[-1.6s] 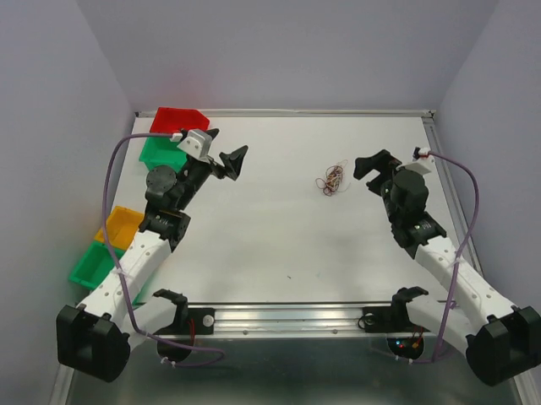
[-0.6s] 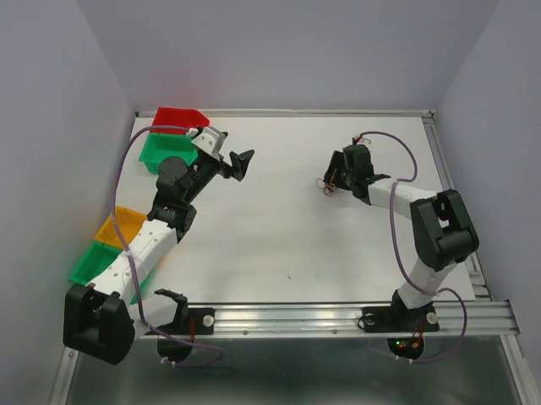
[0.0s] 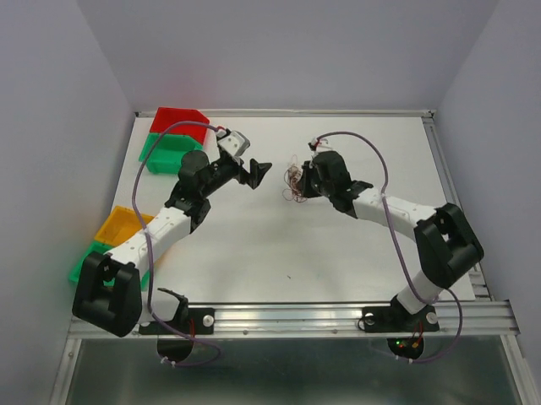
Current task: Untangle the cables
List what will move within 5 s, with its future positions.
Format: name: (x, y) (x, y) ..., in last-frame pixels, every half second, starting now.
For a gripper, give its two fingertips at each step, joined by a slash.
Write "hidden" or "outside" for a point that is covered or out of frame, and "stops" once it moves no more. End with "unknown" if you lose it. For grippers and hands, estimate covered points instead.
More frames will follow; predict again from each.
tangled bundle of thin wires: (294, 181) (294, 180) (294, 179) (295, 179) (278, 163) (265, 151) (284, 174) (290, 183) (288, 183) (287, 181) (276, 168)
thin red wire: (294, 181) (294, 180) (294, 179) (295, 179) (277, 163) (264, 151) (283, 173) (289, 181) (287, 181) (286, 180) (272, 166)
thin white wire: (294, 179) (294, 178) (294, 177) (295, 177) (278, 162) (265, 151) (283, 173) (290, 181) (288, 181) (287, 180) (273, 166)
robot's left gripper: (250, 144)/(270, 162) (259, 148)/(277, 170) (272, 148)/(287, 168) (290, 172)/(294, 178) (271, 156)/(271, 156) (238, 137)/(238, 137) (283, 162)/(283, 162) (286, 165)/(286, 165) (284, 167)/(284, 167) (285, 168)/(285, 168) (247, 141)/(247, 141)
robot's right gripper: (300, 184)/(300, 184) (296, 188)/(296, 188) (298, 185)/(298, 185) (298, 185)/(298, 185) (308, 178)/(308, 178) (345, 174)/(346, 175) (307, 180)/(328, 178) (295, 191)/(311, 182) (298, 189)/(314, 180) (301, 190)/(307, 186) (335, 177)/(335, 177)

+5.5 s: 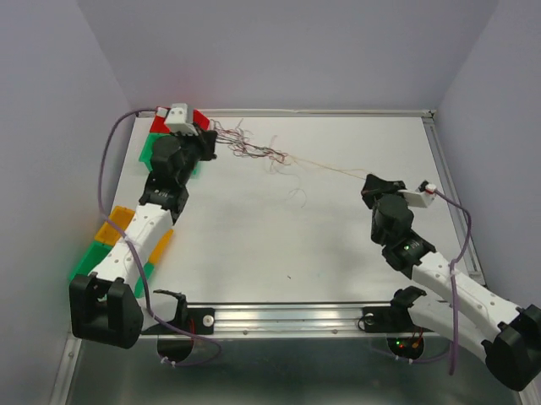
tangled bundle of thin wires: (254, 150) (239, 149) (277, 181) (286, 193) (290, 185) (305, 175) (356, 208) (319, 206) (309, 222) (313, 223) (317, 216)
thin red wire: (243, 147) (232, 143) (275, 171) (285, 184) (283, 176) (293, 169) (354, 211) (314, 207) (305, 224) (309, 226) (313, 220)
thin white wire: (245, 147) (233, 144) (275, 172) (285, 184) (283, 177) (293, 169) (353, 211) (314, 206) (306, 223) (310, 224) (314, 218)
robot's left gripper: (212, 130)/(212, 130) (209, 125)/(209, 125) (265, 150)/(265, 150) (282, 166)/(282, 167) (273, 157)/(273, 158) (228, 138)/(229, 138) (211, 127)/(230, 131) (279, 158)/(292, 182) (301, 188)/(308, 212) (304, 193)/(311, 216) (284, 168)/(298, 193)
robot's right gripper: (372, 175)/(372, 175) (380, 182)/(387, 188) (309, 183)/(328, 176) (287, 207)/(300, 194) (325, 178)/(325, 178) (366, 176)/(366, 176) (396, 184)/(396, 184) (328, 182)/(328, 182) (315, 190)/(315, 190) (319, 186)/(319, 186) (327, 179)/(327, 179)

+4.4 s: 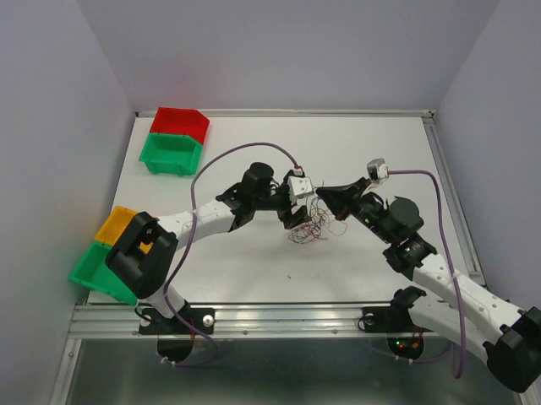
tangled bundle of thin wires: (312, 224) (316, 218) (320, 211) (319, 209) (315, 191) (295, 175) (270, 184) (275, 212) (278, 228) (278, 216) (248, 190)
thin red wire: (309, 227) (312, 221) (315, 215) (315, 213) (305, 192) (271, 168) (264, 171) (275, 197) (276, 209) (276, 189) (238, 172)
thin white wire: (309, 225) (313, 219) (316, 213) (316, 211) (307, 193) (272, 171) (263, 175) (273, 199) (272, 210) (265, 194) (228, 176)
robot's left gripper: (306, 195)/(312, 218) (284, 166)/(298, 189) (301, 187)/(308, 216) (309, 192)/(316, 208) (293, 177)/(293, 177) (233, 137)/(233, 137) (250, 142)/(250, 142) (287, 175)/(287, 175) (292, 185)/(292, 185) (252, 159)/(252, 159) (205, 136)/(205, 136)
robot's right gripper: (316, 189)/(316, 189) (327, 180)/(327, 180) (328, 179)/(328, 179) (326, 180)/(326, 180) (356, 172)/(356, 172) (415, 187)/(415, 187) (326, 179)/(350, 181) (289, 202)/(303, 190) (283, 204)/(285, 201) (309, 179)/(309, 179) (362, 181)/(368, 186)

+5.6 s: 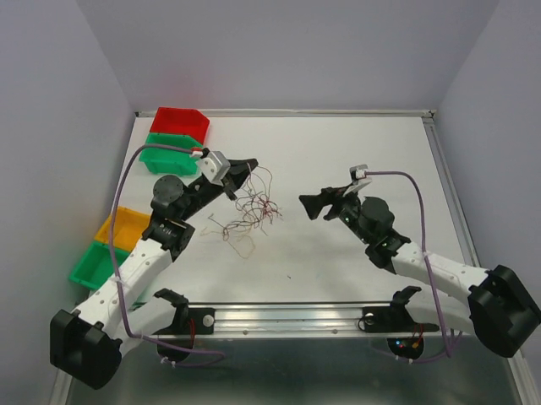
tangled bundle of thin wires: (251, 213) (254, 229) (256, 232) (246, 215) (210, 199) (235, 218) (262, 229) (264, 222) (266, 203) (303, 174) (340, 190)
thin red wire: (257, 202) (258, 217) (259, 217) (237, 192) (203, 190) (235, 199) (269, 210) (270, 202) (239, 177) (239, 149) (147, 147)
thin white wire: (252, 202) (255, 214) (255, 215) (232, 192) (197, 187) (223, 194) (263, 207) (264, 201) (224, 174) (218, 149) (147, 146)
robot's left gripper: (256, 160)/(256, 160) (274, 180)/(274, 180) (269, 177)/(269, 177) (206, 141)/(206, 141) (150, 128)/(150, 128) (219, 134)/(219, 134) (297, 161)/(297, 161) (282, 155)/(282, 155) (167, 114)/(167, 114) (152, 121)/(152, 121) (159, 108)/(159, 108)
robot's right gripper: (300, 195)/(321, 189) (265, 228)/(278, 211) (261, 224)/(261, 224) (276, 204)/(276, 204) (339, 185)/(339, 185) (303, 186)/(322, 181) (265, 231)/(276, 211) (259, 228)/(260, 225) (268, 213)/(269, 212) (345, 172)/(347, 173) (344, 184)/(357, 193)

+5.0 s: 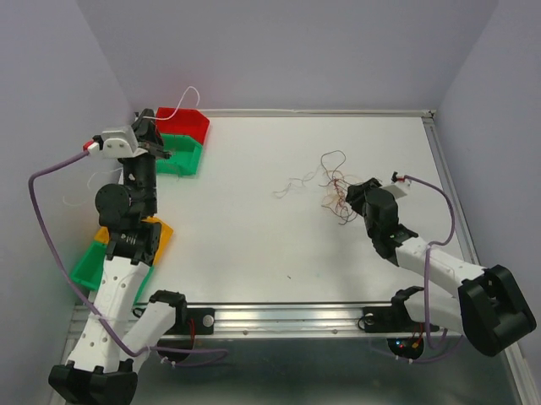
thin red wire: (139, 143) (243, 187) (247, 211) (280, 237) (286, 236) (293, 233) (299, 228) (301, 226) (305, 224) (304, 217) (292, 201)
thin white wire: (139, 145) (245, 152) (258, 203) (289, 222) (288, 223) (283, 226) (276, 230) (276, 231) (278, 232) (280, 230) (276, 222)
robot's left gripper: (149, 108)/(149, 108) (208, 122)/(208, 122) (261, 155)/(261, 155) (286, 183)/(286, 184) (287, 183)/(288, 186) (289, 187)/(290, 190) (286, 178)/(292, 200) (291, 184)/(295, 209) (304, 204)/(304, 227) (307, 214)/(307, 214) (299, 194)/(299, 194)
robot's right gripper: (351, 186)/(358, 191) (314, 181)/(332, 180) (298, 195)/(312, 185) (294, 202)/(305, 187) (291, 204)/(303, 190) (293, 202)/(297, 198) (296, 199)/(296, 199) (301, 195)/(301, 195) (305, 192)/(305, 192) (309, 192)/(309, 192) (306, 195)/(320, 183)

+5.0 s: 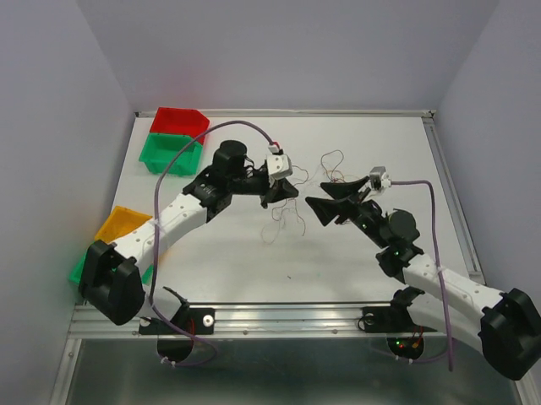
thin red wire: (292, 202) (287, 131) (218, 64) (206, 149) (188, 177) (164, 197) (139, 218) (101, 241) (105, 262) (103, 269) (103, 269)
thin white wire: (276, 222) (289, 179) (248, 192) (240, 201) stops
robot's left gripper: (299, 194)/(299, 194) (297, 111)/(297, 111) (215, 71)/(215, 71) (210, 124)/(210, 124) (183, 174)/(183, 174) (155, 218)/(155, 218) (124, 228)/(124, 228) (105, 222)/(105, 222) (121, 237)/(121, 237) (142, 249)/(142, 249) (123, 255)/(123, 255)
robot's right gripper: (306, 195)/(320, 183) (283, 213)/(295, 204) (296, 196)/(296, 196) (289, 200)/(301, 193) (288, 201)/(300, 194) stops

